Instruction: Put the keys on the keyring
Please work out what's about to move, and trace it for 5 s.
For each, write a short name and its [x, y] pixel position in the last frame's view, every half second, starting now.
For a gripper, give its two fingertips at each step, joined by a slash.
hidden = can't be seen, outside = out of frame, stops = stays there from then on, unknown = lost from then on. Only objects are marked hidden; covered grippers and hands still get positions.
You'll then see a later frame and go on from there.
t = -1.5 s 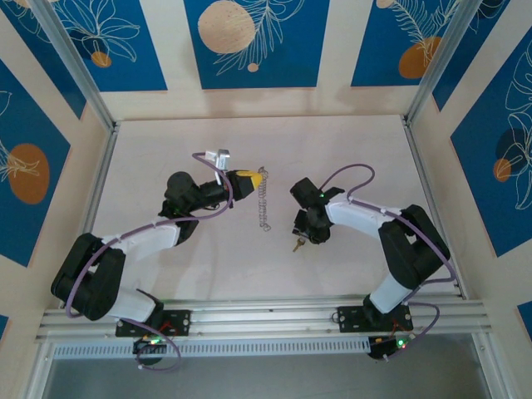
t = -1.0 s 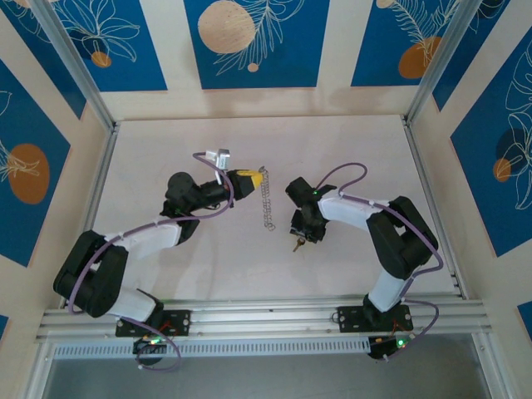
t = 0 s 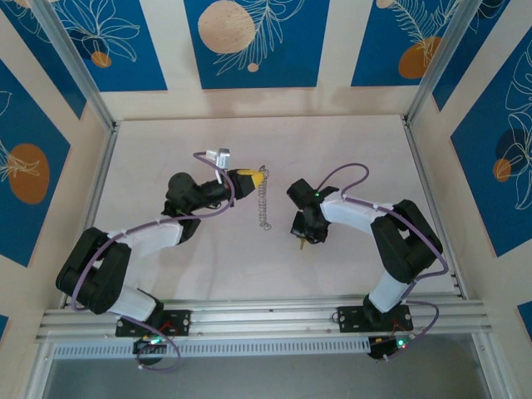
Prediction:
large metal keyring with small rings: [263, 197] [263, 197] [263, 197] [264, 197] [265, 197] [265, 197] [265, 197] [265, 197] [267, 195] [272, 194] [278, 195]
key with purple tag: [303, 241] [303, 241] [303, 241] [302, 241] [301, 240] [301, 240] [302, 240] [302, 240] [298, 222] [296, 192] [298, 175]
robot's left gripper: [262, 175]/[262, 175] [262, 175]/[262, 175] [262, 175]/[262, 175] [263, 174]/[263, 174] [263, 174]/[263, 174] [263, 174]/[263, 174] [263, 174]/[263, 174] [264, 174]/[264, 174] [266, 172]/[266, 172] [271, 171]/[271, 171] [277, 171]/[277, 171]
robot's right gripper: [304, 237]/[305, 237] [302, 232]/[310, 234] [298, 230]/[307, 232] [298, 232]/[305, 232] [301, 232]/[306, 232] [302, 232]/[307, 232] [302, 232]/[306, 232] [304, 231]/[305, 231] [305, 221]/[306, 221] [298, 179]/[298, 179] [303, 166]/[303, 166]

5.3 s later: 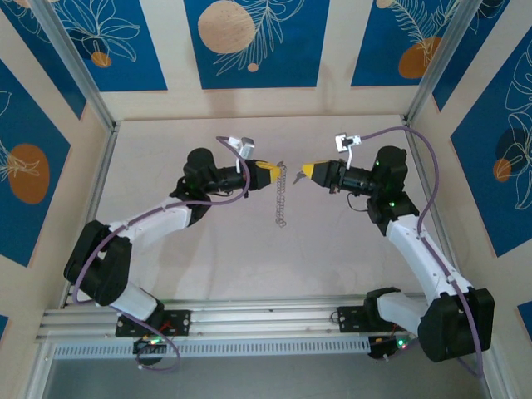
large metal keyring with small rings: [281, 195] [280, 193] [279, 191] [281, 191] [284, 195] [286, 195] [285, 194] [286, 192] [287, 190] [289, 187] [286, 184]
key with purple tag: [299, 177] [300, 181] [299, 183] [292, 177] [288, 179] [288, 180] [288, 180] [289, 179] [292, 177] [295, 171] [293, 170]
robot's left gripper: [280, 171]/[280, 171] [283, 173]/[283, 173] [281, 169]/[281, 169] [283, 169]/[283, 169] [287, 171]/[287, 171] [287, 173]/[287, 174] [287, 171]/[287, 172] [287, 171]/[287, 171] [288, 168]/[288, 168] [289, 162]/[290, 163] [288, 157]/[288, 157]
robot's right gripper: [303, 167]/[303, 167] [300, 175]/[300, 175] [305, 173]/[305, 173] [297, 167]/[297, 167] [291, 166]/[291, 166] [289, 168]/[289, 167] [292, 167]/[292, 167] [294, 170]/[294, 170] [299, 171]/[303, 169] [309, 162]/[313, 162] [300, 160]/[303, 160]

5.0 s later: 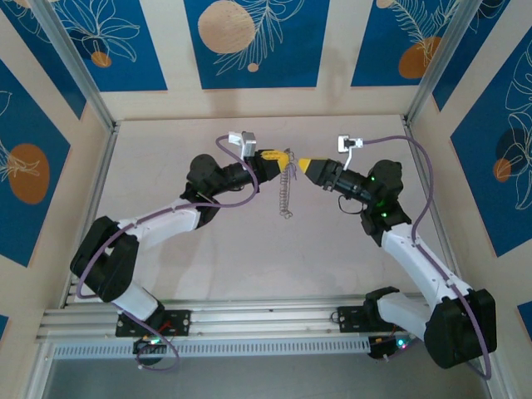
large metal keyring with small rings: [286, 184] [288, 180] [288, 184] [290, 184] [290, 180] [288, 179] [288, 179] [282, 178] [286, 171] [281, 172] [276, 173]
key with purple tag: [293, 170] [292, 169] [295, 170] [296, 170] [296, 168] [297, 167] [295, 166] [290, 168] [292, 165] [289, 163] [285, 163]
robot's left gripper: [288, 157]/[288, 157] [288, 157]/[288, 157] [289, 158]/[289, 158] [289, 157]/[289, 157] [289, 155]/[289, 155] [288, 153]/[288, 153] [288, 152]/[288, 152] [288, 151]/[288, 151] [282, 147]/[285, 154] [269, 126]/[273, 135] [269, 133]/[271, 137]
robot's right gripper: [300, 161]/[302, 160] [297, 162]/[297, 162] [295, 168]/[295, 168] [307, 167]/[311, 166] [308, 148]/[311, 148] [296, 152]/[298, 151] [291, 155]/[292, 153] [292, 153]/[292, 153] [295, 150]/[295, 150] [287, 149]/[287, 149] [282, 149]/[282, 149]

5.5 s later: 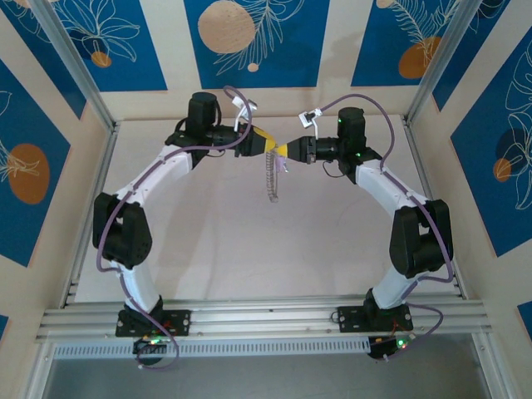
large metal keyring with small rings: [272, 172] [274, 172] [276, 173] [278, 171] [281, 166] [282, 165] [281, 166] [281, 165] [282, 164] [280, 165] [273, 162]
key with purple tag: [282, 163] [283, 162] [285, 162] [287, 158] [289, 150] [288, 148] [287, 150] [288, 148] [290, 145] [290, 144] [284, 152]
robot's left gripper: [274, 142]/[276, 145] [275, 146]/[276, 149] [278, 150]/[278, 150] [281, 153]/[281, 153] [280, 145]/[280, 145] [279, 138]/[279, 138] [278, 142]/[278, 142] [279, 144]/[279, 144] [280, 140]/[280, 140] stops
robot's right gripper: [277, 150]/[277, 150] [278, 150]/[278, 150] [279, 149]/[279, 149] [285, 150]/[286, 150] [301, 151]/[307, 153] [301, 168]/[309, 169] [293, 154]/[299, 151] [286, 151]/[291, 147] [284, 151]/[286, 149] [284, 152]/[284, 152] [277, 160]/[278, 160]

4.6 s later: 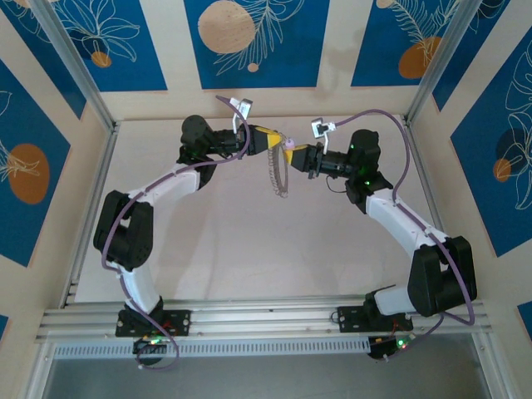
key with purple tag: [289, 145] [283, 154] [284, 154] [286, 152] [286, 152] [280, 151] [275, 152] [275, 153] [283, 153] stops
robot's right gripper: [283, 153]/[283, 153] [276, 163]/[276, 163] [275, 168]/[277, 166] [292, 169]/[296, 166] [287, 152]/[291, 147] [280, 152]/[282, 149] [277, 155]/[277, 155] [276, 158]/[277, 156] [296, 150]/[299, 146] [288, 131]/[292, 130] [283, 128]/[285, 128]

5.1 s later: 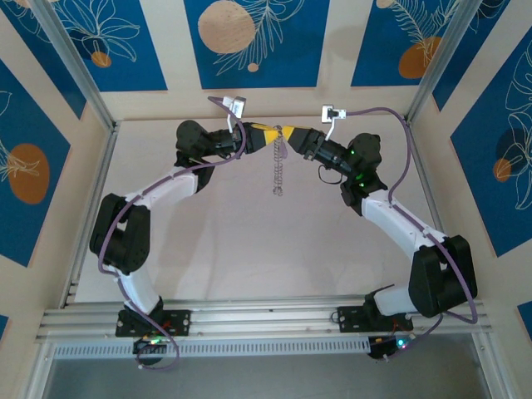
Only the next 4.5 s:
key with purple tag: [283, 150] [282, 150] [282, 150] [280, 147] [279, 142] [279, 140] [277, 143] [273, 145] stops
robot's left gripper: [278, 133]/[278, 133] [278, 133]/[278, 133] [278, 133]/[278, 133] [277, 132]/[277, 134] [263, 117]/[262, 122] [261, 120]/[261, 122] [262, 125]/[262, 128] [266, 132]/[266, 135] [267, 130]/[268, 132] [270, 130]/[270, 131]
robot's right gripper: [283, 128]/[285, 128] [280, 131]/[282, 131] [280, 132]/[281, 132] [280, 133]/[281, 133] [279, 124]/[279, 124] [277, 124]/[277, 124] [274, 128]/[274, 128] [271, 130]/[271, 130] stops

